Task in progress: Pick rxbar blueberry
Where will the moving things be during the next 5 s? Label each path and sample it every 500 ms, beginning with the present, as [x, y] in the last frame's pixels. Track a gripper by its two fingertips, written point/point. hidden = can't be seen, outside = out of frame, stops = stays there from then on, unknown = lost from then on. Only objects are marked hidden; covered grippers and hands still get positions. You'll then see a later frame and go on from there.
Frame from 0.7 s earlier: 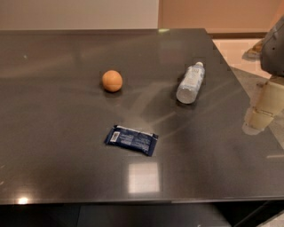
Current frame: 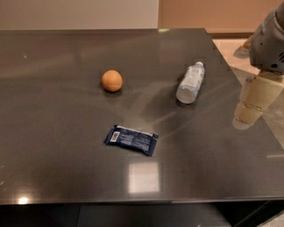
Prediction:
dark blue rxbar snack bar: [131, 140] [131, 140] [131, 140] [131, 140] [131, 140] [131, 140] [131, 140] [131, 140] [132, 140] [133, 137] [137, 129]
robot gripper: [240, 125]/[237, 54] [212, 118]/[211, 54] [186, 116]/[187, 57] [164, 124]/[167, 68] [147, 136]/[152, 80] [136, 147]/[142, 91] [130, 155]/[137, 100] [128, 157]/[134, 107] [129, 152]/[133, 120] [131, 146]/[134, 127] [135, 137]/[138, 120]

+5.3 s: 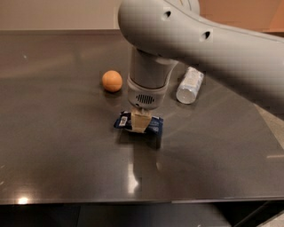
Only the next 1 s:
dark blue rxbar snack bar: [139, 124] [146, 112] [152, 98]
robot gripper: [138, 132]/[141, 116] [146, 119]/[149, 104] [153, 106]/[157, 91]

